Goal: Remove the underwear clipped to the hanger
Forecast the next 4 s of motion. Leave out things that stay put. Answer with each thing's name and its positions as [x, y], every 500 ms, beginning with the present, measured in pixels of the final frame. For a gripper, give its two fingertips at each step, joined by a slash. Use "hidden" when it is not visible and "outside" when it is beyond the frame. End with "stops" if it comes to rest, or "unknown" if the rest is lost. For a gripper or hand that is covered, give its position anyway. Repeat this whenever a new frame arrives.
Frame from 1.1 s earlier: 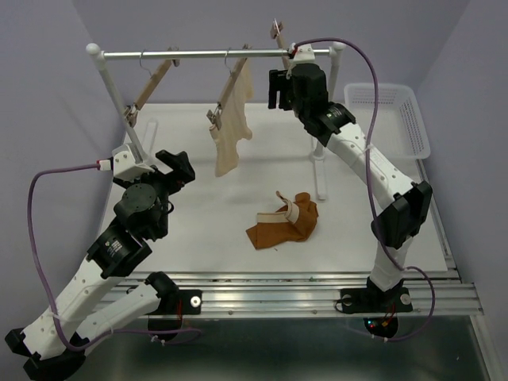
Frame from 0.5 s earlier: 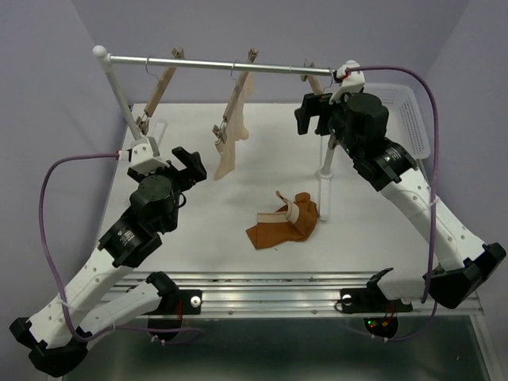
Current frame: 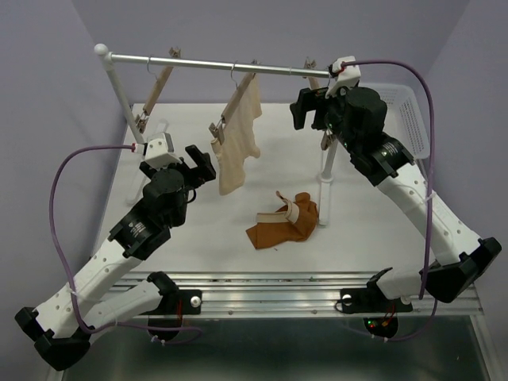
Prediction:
brown underwear: [286, 222] [286, 222] [286, 222] [286, 222] [286, 222] [287, 222] [317, 191] [385, 116] [383, 135]
white clothes rack: [226, 122] [226, 122] [226, 121] [223, 116] [210, 102] stops
wooden clip hanger: [158, 90] [160, 88] [160, 89] [156, 87] [137, 81] [143, 82] [143, 82] [144, 82] [141, 85]
wooden clip hanger: [235, 100] [235, 93] [234, 98] [232, 89] [215, 76] [217, 79] stops
wooden clip hanger: [319, 103] [319, 103] [318, 102] [310, 96] [286, 68] [297, 76] [300, 74] stops
beige underwear: [237, 137] [235, 125] [236, 133] [232, 120] [216, 108] [219, 110] [224, 117] [221, 115] [222, 113]
robot's left gripper: [177, 162]/[206, 153] [174, 162]/[203, 152] [185, 162]/[214, 153] [176, 161]/[205, 150] [170, 161]/[199, 150] [170, 162]/[198, 150] [175, 163]/[203, 151] [166, 164]/[193, 151] [164, 168]/[190, 152]
robot's right gripper: [293, 103]/[324, 96] [310, 116]/[342, 111] [328, 169]/[353, 174] [325, 153]/[334, 154] [305, 133]/[326, 132] [279, 205]/[302, 197] [310, 182]/[311, 182] [408, 87]/[409, 88] [376, 110]/[400, 122]

